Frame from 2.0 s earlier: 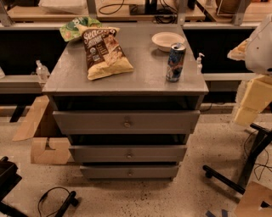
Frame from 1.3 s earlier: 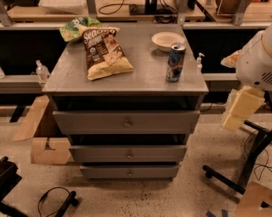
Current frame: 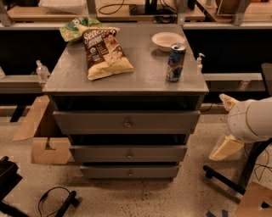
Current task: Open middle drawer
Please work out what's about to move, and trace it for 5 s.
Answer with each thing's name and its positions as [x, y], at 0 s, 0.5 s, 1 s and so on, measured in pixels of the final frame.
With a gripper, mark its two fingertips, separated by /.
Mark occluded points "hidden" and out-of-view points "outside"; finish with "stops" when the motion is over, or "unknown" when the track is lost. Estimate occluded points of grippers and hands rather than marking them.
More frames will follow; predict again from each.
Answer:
robot gripper: [220, 95]/[211, 159] [213, 113]/[205, 173] [206, 130]/[200, 186] [196, 137]/[195, 188] [188, 142]/[191, 190] [181, 145]/[187, 192] [173, 147]/[179, 191] [173, 144]/[180, 186] [172, 143]/[178, 182] [170, 144]/[175, 177] [169, 144]/[172, 172]

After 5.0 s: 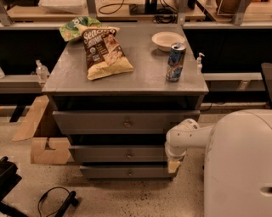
grey middle drawer: [128, 149] [128, 150] [128, 151] [128, 153] stops
robot gripper: [169, 144]/[172, 172] [169, 153]/[170, 165] [170, 156]/[170, 162] [170, 157]/[171, 162] [171, 157]/[171, 163] [171, 157]/[171, 163] [171, 157]/[171, 163] [171, 157]/[171, 163] [171, 157]/[171, 163] [171, 156]/[171, 164] [171, 154]/[171, 167]

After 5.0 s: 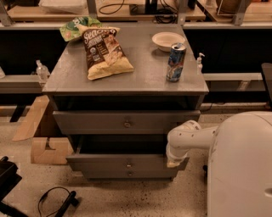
grey middle drawer: [128, 155] [128, 155] [128, 155] [128, 155] [128, 157] [128, 158] [128, 159] [128, 161] [128, 162] stops
robot gripper: [171, 154]/[171, 167] [170, 147]/[173, 177] [170, 145]/[174, 181] [172, 152]/[174, 181] [173, 162]/[174, 176] [173, 164]/[174, 175] [173, 166]/[175, 175] [174, 169]/[175, 177] [174, 171]/[175, 179] [174, 173]/[175, 180] [174, 174]/[175, 181]

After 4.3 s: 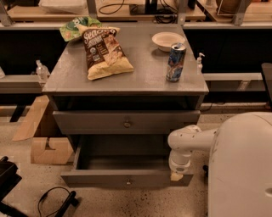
grey middle drawer: [128, 163] [128, 164] [128, 165] [128, 166] [128, 167] [128, 169] stops
robot gripper: [174, 172]/[175, 180] [174, 173]/[175, 181] [174, 175]/[174, 182] [173, 176]/[174, 183] [173, 179]/[174, 185] [173, 181]/[174, 187] [173, 182]/[174, 189] [173, 183]/[173, 190] [173, 183]/[173, 191] [173, 178]/[174, 194] [173, 163]/[176, 204]

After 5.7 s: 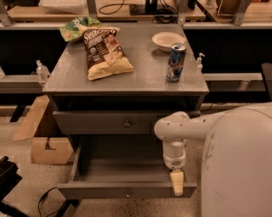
robot gripper: [173, 152]/[179, 195] [173, 157]/[176, 176] [172, 159]/[173, 164] [168, 160]/[169, 164] [162, 164]/[163, 168] [156, 169]/[157, 173] [153, 169]/[154, 173] [155, 175]/[157, 179] [158, 182]/[160, 186] [159, 184]/[161, 188] [159, 184]/[161, 189]

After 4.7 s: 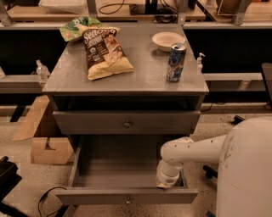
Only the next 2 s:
grey middle drawer: [128, 173] [128, 173] [128, 175] [128, 178] [128, 181]
robot gripper: [159, 184]/[161, 188] [159, 184]/[161, 189] [158, 180]/[161, 191] [157, 174]/[161, 194] [156, 168]/[162, 196]

